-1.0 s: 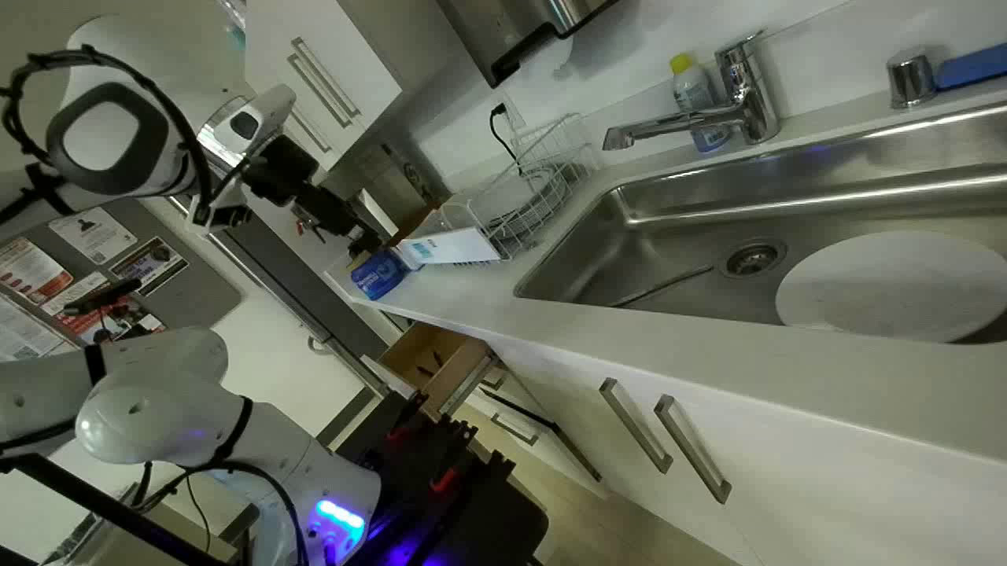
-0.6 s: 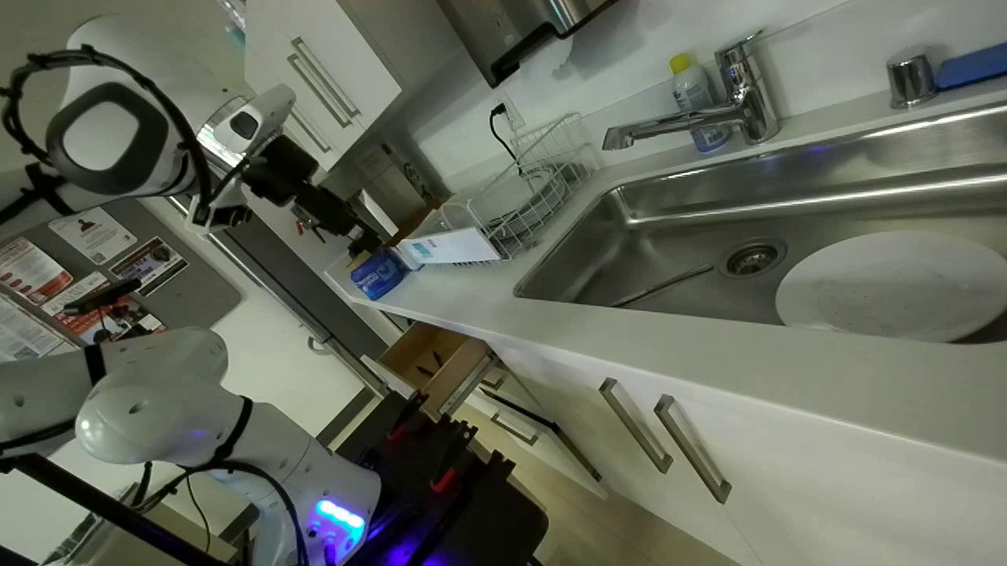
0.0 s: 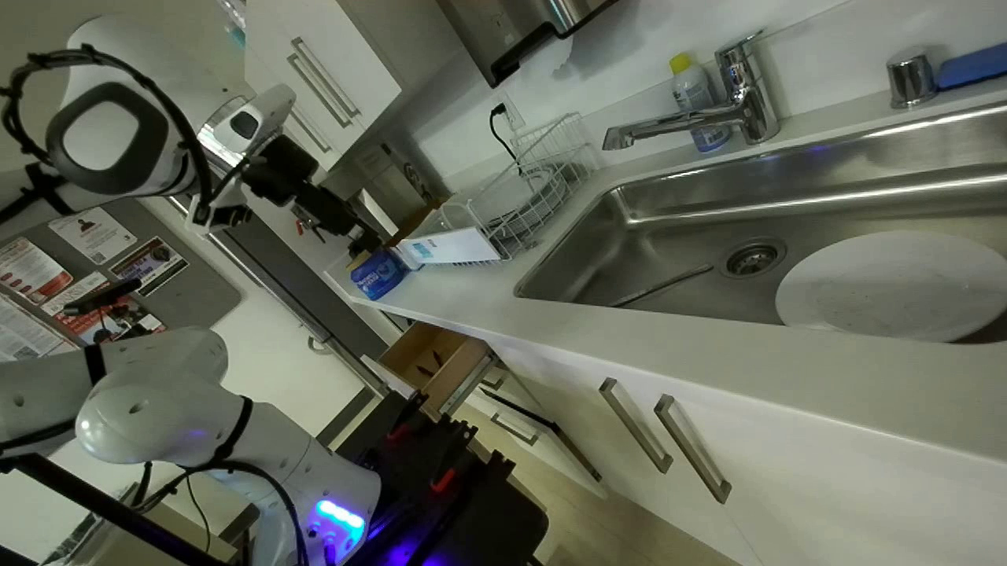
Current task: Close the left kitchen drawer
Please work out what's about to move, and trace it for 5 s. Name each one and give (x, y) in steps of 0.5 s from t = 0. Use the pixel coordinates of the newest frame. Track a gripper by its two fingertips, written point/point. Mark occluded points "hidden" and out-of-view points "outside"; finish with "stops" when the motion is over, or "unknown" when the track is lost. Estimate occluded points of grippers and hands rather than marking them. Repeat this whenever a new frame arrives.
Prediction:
gripper: (379, 246)/(375, 239) (369, 219)/(357, 231) (354, 238)/(335, 259) (355, 242)/(335, 264) (337, 227)/(316, 256) (333, 253)/(309, 280) (333, 272)/(309, 299) (330, 291)/(307, 317) (324, 345)/(302, 368) (326, 345)/(305, 368) (329, 364)/(318, 384)

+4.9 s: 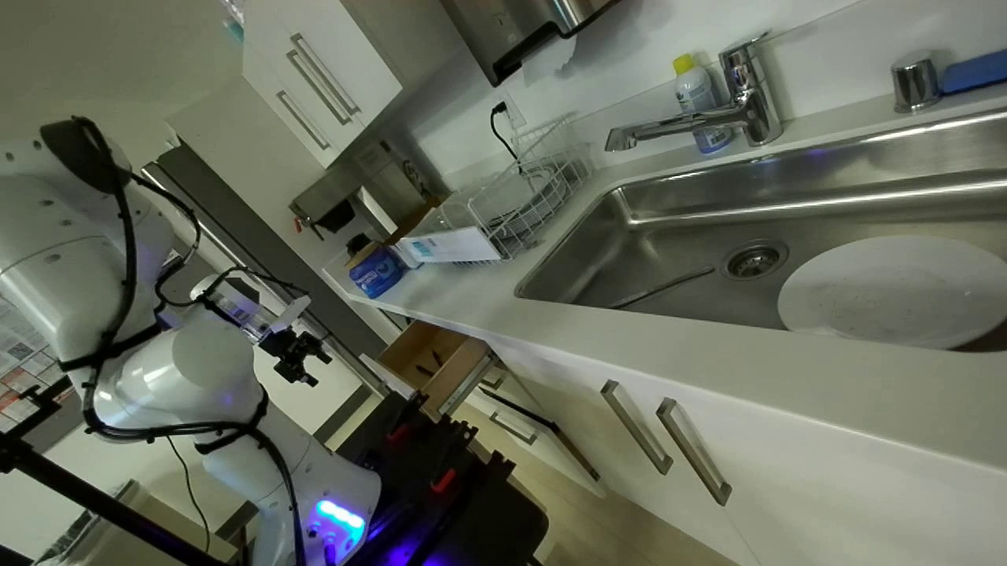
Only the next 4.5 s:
white-fronted wooden drawer: (430, 366) (430, 366) (430, 366) (430, 366) (430, 366) (436, 361) (448, 349) (464, 333) stops
gripper: (328, 362)/(316, 382) (336, 381)/(334, 394) (341, 384)/(340, 395) (359, 381)/(367, 385) (368, 383)/(370, 383) (380, 376)/(380, 376) (400, 352)/(400, 352) (420, 330)/(420, 330) (394, 348)/(394, 348) (361, 346)/(361, 346)

